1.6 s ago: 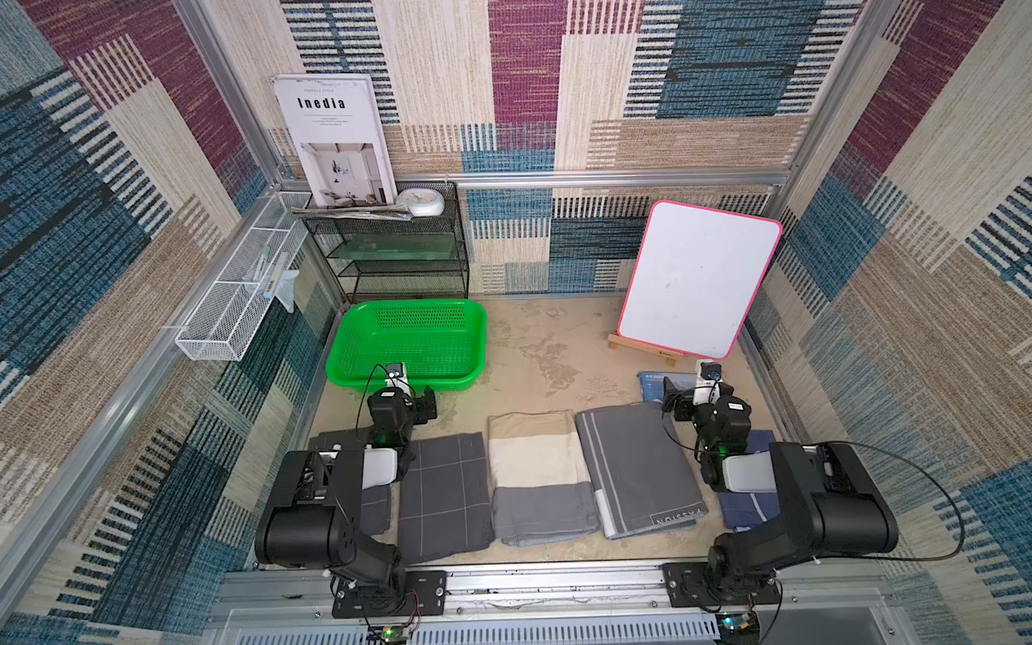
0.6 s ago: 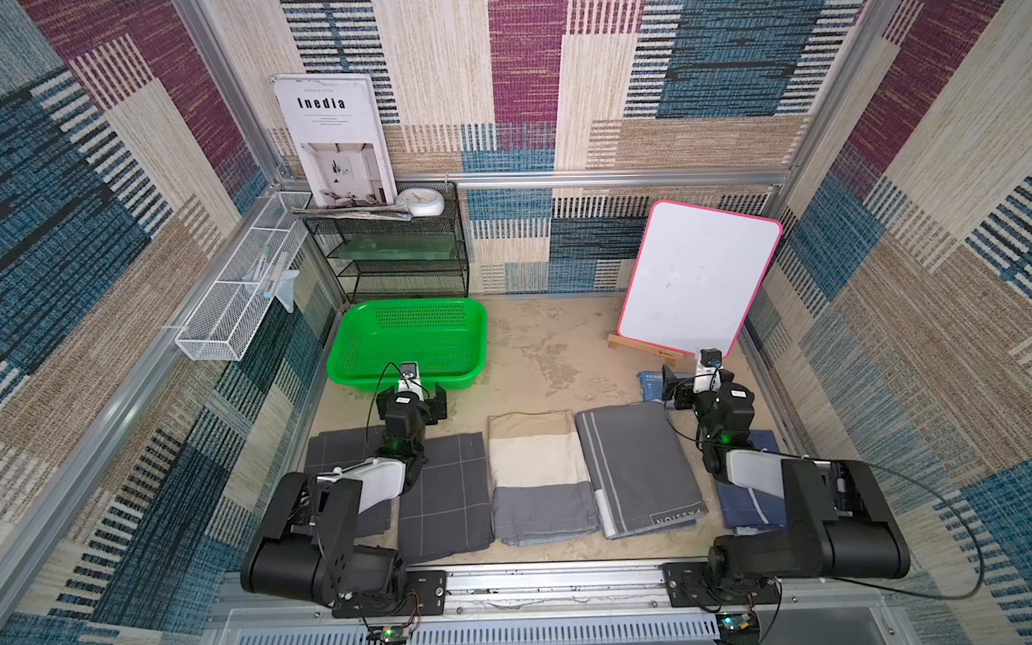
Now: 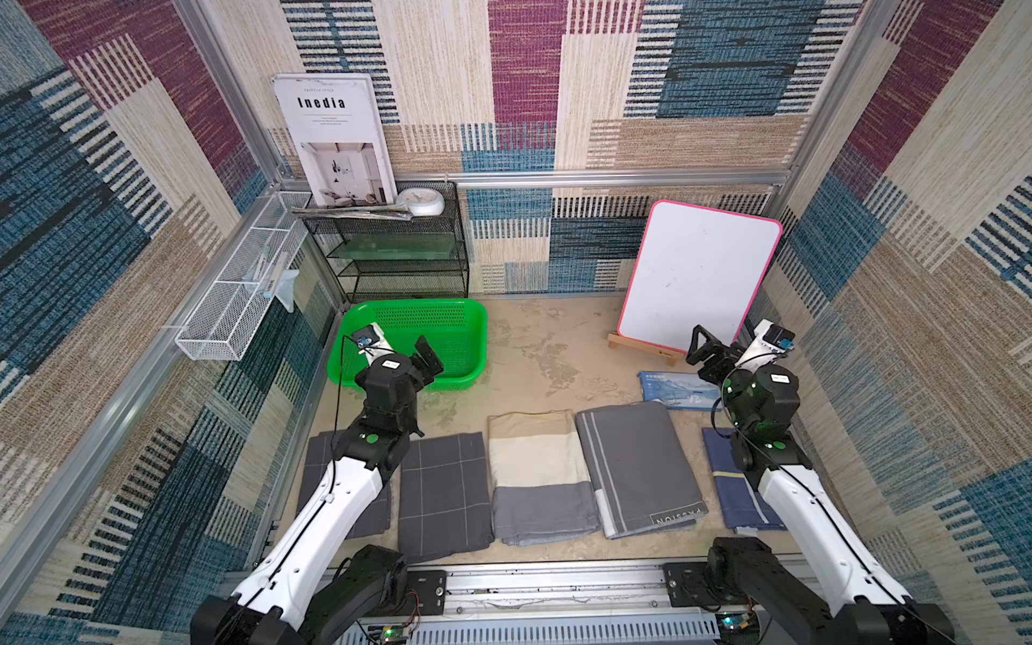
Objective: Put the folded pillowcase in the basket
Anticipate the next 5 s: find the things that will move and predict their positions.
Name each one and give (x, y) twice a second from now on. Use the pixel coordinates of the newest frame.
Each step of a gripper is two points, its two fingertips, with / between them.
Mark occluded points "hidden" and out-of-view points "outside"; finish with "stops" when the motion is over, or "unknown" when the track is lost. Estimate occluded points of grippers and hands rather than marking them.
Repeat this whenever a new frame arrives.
green plastic basket: (408, 343) (426, 344) (444, 345) (463, 345) (506, 347) stops
beige and grey pillowcase: (540, 476) (540, 476) (540, 476) (540, 476) (540, 476) (540, 476) (540, 476) (540, 476) (540, 476) (543, 476) (498, 476)
robot's left gripper: (381, 359)/(423, 338) (451, 331)/(489, 322) (480, 347)/(512, 342) (537, 345)/(563, 346) (576, 353)/(599, 353) (537, 366)/(564, 369) (489, 434)/(515, 432) (490, 440)/(514, 434) (488, 443)/(517, 435) (508, 432)/(509, 432) (460, 444)/(462, 443)
robot's right gripper: (697, 327)/(733, 343) (628, 352)/(661, 355) (589, 374)/(623, 369) (609, 369)/(650, 368) (629, 365)/(672, 370) (609, 376)/(647, 378) (585, 379)/(620, 381) (580, 391)/(616, 393) (581, 397)/(616, 399) (578, 403)/(613, 403) (553, 417)/(588, 409)

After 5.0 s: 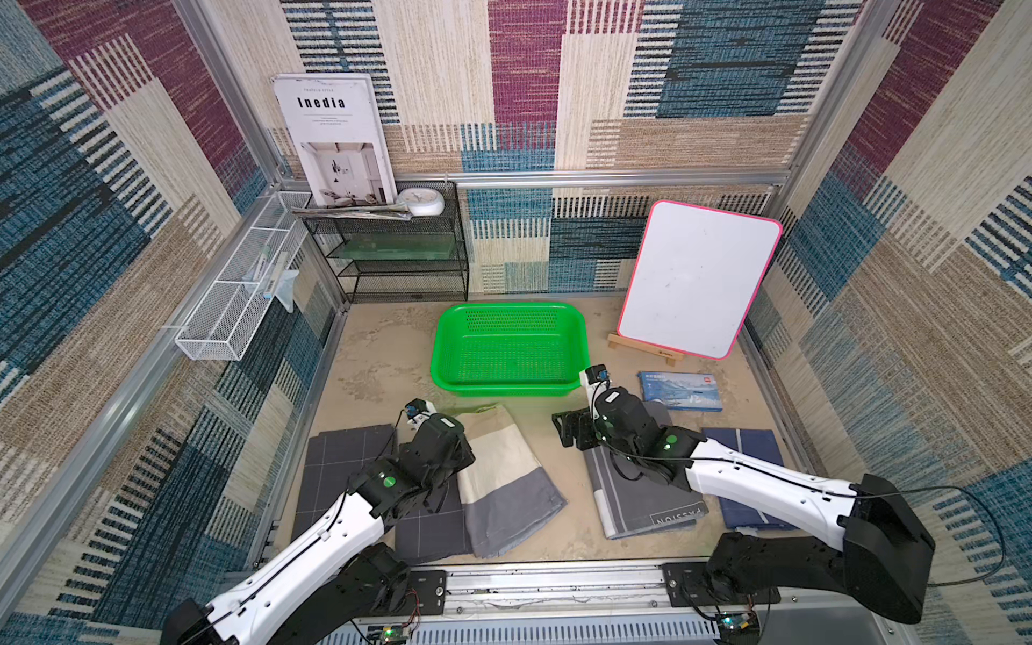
beige and grey pillowcase: (498, 476) (492, 479) (487, 482) (487, 481) (490, 474) (493, 445) (501, 386) (508, 358) (514, 343) (516, 350) (513, 355)
robot's left gripper: (460, 444)/(462, 443) (436, 467)/(438, 465) (436, 470)/(438, 469) (438, 471)/(440, 470) (443, 458)/(445, 456) (448, 430)/(450, 429) (454, 392)/(456, 391) (462, 362)/(464, 360) (476, 355)/(477, 353) (484, 360)/(486, 359) (474, 359)/(497, 339)
robot's right gripper: (553, 417)/(588, 409) (540, 476)/(571, 458) (536, 507)/(564, 488) (529, 494)/(540, 486) (535, 475)/(538, 473) (535, 435)/(538, 432) (536, 360)/(540, 358) (537, 315)/(540, 312) (535, 314)/(538, 312) (541, 325)/(543, 323) (533, 323)/(549, 308)

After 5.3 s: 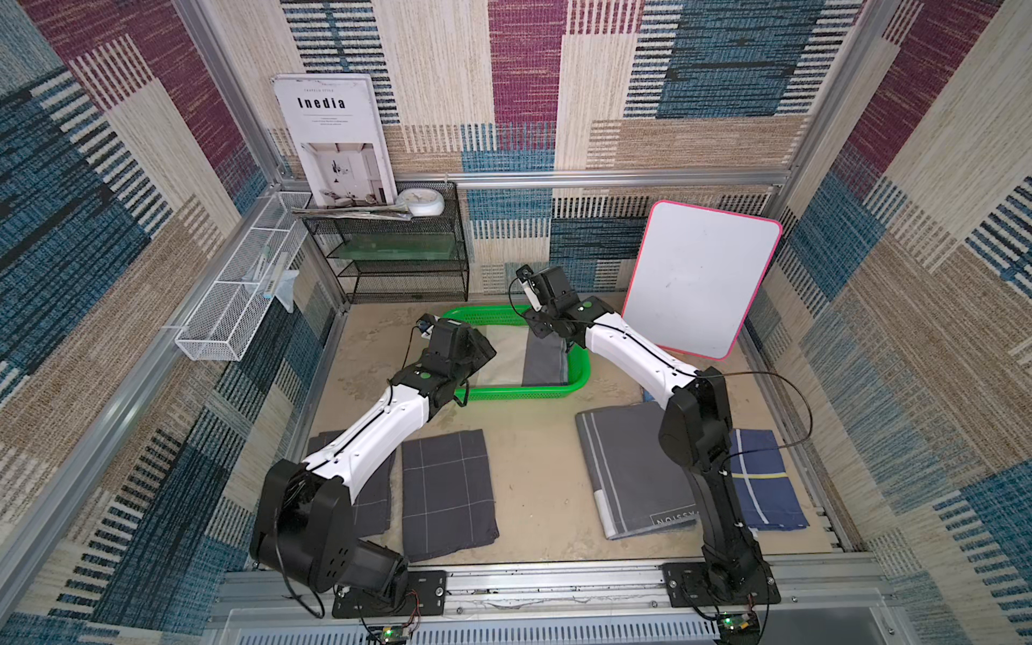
grey pillowcase with white stripes: (640, 469) (640, 469) (640, 469) (640, 469) (639, 471) (589, 478) (582, 482) (582, 482) (582, 482) (584, 482) (574, 479)
robot's left gripper: (459, 363)/(487, 340) (416, 401)/(450, 377) (397, 449)/(435, 424) (415, 449)/(453, 427) (425, 451)/(462, 430) (426, 449)/(463, 429) (455, 443)/(493, 431) (503, 442)/(537, 443) (515, 456)/(537, 458) (519, 490)/(531, 493) (502, 490)/(525, 493)
robot's right gripper: (531, 316)/(551, 301) (518, 372)/(542, 357) (533, 425)/(557, 410) (579, 430)/(606, 422) (596, 442)/(623, 439) (540, 468)/(563, 455) (576, 447)/(603, 437) (594, 454)/(622, 451) (596, 462)/(624, 461) (581, 448)/(608, 446) (559, 438)/(584, 435)

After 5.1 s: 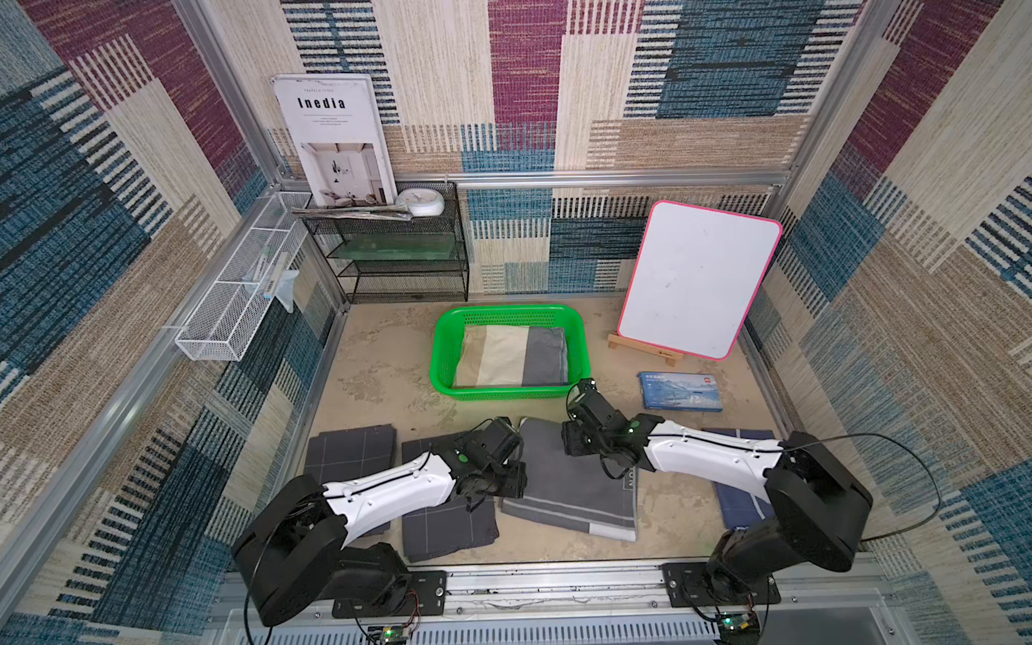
grey pillowcase with white stripes: (572, 479) (572, 479) (572, 479) (577, 479) (577, 451) (558, 374) (519, 332) (508, 341) (509, 347) stops
robot's left gripper: (501, 481)/(526, 483) (501, 457)/(535, 460) (519, 454)/(544, 457) (533, 466)/(536, 466) (537, 436)/(539, 436) (514, 369)/(517, 369) (481, 324)/(484, 324) (479, 335)/(481, 335) (469, 347)/(476, 345) (458, 346)/(488, 337) (436, 403)/(473, 387)
robot's right gripper: (563, 435)/(589, 431) (603, 453)/(636, 454) (617, 481)/(650, 487) (617, 476)/(620, 476) (619, 443)/(622, 444) (598, 362)/(602, 362) (545, 316)/(548, 315) (531, 333)/(533, 333) (540, 345)/(544, 344) (539, 339)/(559, 333) (514, 396)/(535, 385)

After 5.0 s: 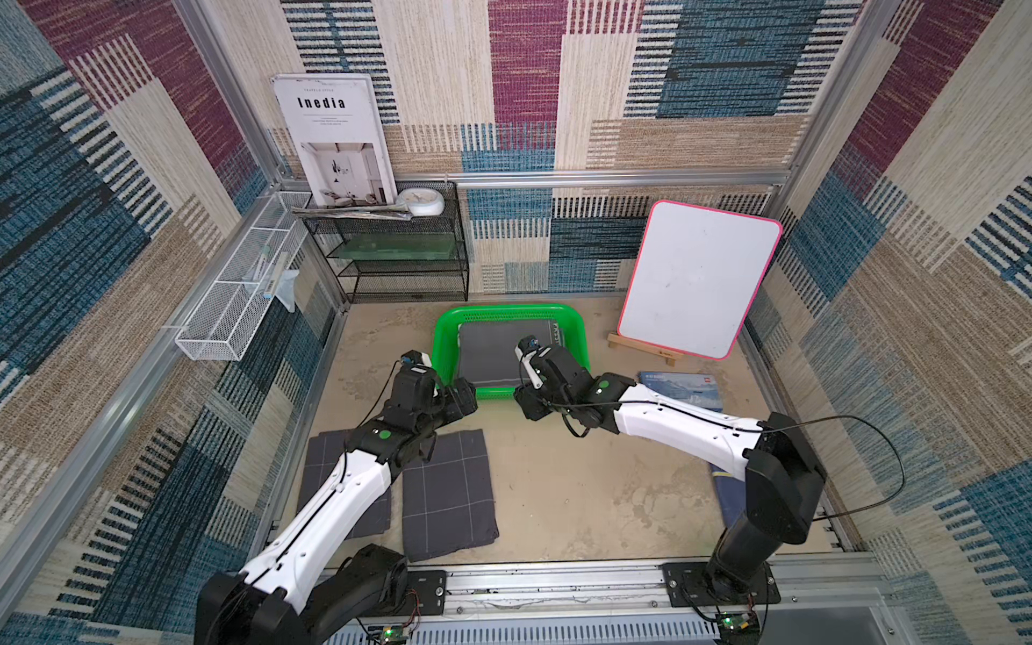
dark grey checked pillowcase: (448, 493) (448, 493) (448, 493) (465, 488) (486, 482) (492, 481) (516, 472) (522, 471) (522, 471) (526, 469) (518, 440)
robot's left gripper: (436, 403)/(473, 387) (384, 443)/(422, 421) (372, 457)/(412, 434) (391, 454)/(432, 434) (422, 448)/(462, 434) (435, 461)/(471, 449) (464, 484)/(490, 478) (455, 457)/(490, 449) (469, 461)/(490, 454) (485, 462)/(487, 461) (473, 431)/(476, 430)
robot's right gripper: (514, 396)/(535, 385) (484, 497)/(502, 471) (466, 525)/(481, 491) (503, 502)/(522, 473) (525, 484)/(547, 456) (530, 499)/(551, 469) (556, 461)/(584, 442) (561, 454)/(590, 447) (561, 468)/(581, 466) (563, 459)/(564, 459) (558, 431)/(561, 430)

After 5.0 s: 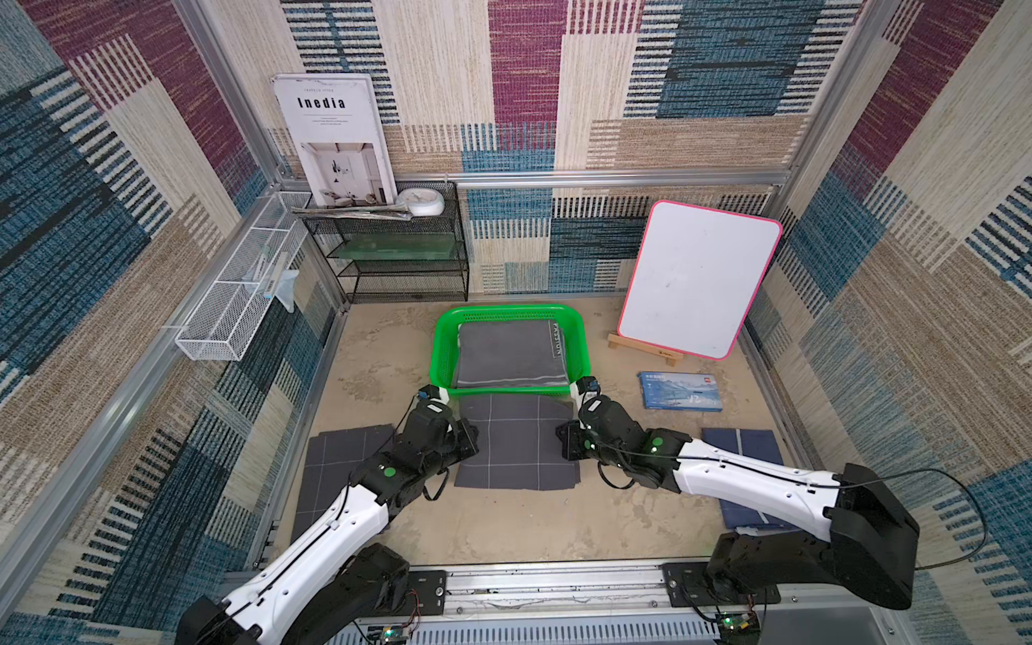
dark grey checked pillowcase: (518, 440) (508, 366) (506, 340) (506, 352) stops
dark grey checked pillowcase: (345, 485) (345, 485) (345, 485) (345, 485) (345, 485) (345, 485) (345, 485) (345, 485) (345, 485) (351, 477) (389, 466)
robot's left gripper: (473, 431)/(476, 430) (466, 361)/(469, 360) (469, 335)/(472, 333) (475, 348)/(478, 347) (463, 345)/(485, 337) (476, 352)/(498, 341) (464, 358)/(488, 345) (413, 415)/(447, 392) (362, 483)/(394, 447) (373, 489)/(399, 451) (418, 467)/(449, 438)
robot's right gripper: (558, 431)/(561, 430) (540, 355)/(543, 354) (532, 325)/(535, 324) (535, 342)/(538, 341) (536, 335)/(553, 333) (520, 336)/(536, 334) (541, 339)/(558, 338) (543, 357)/(562, 353) (545, 392)/(565, 388) stops

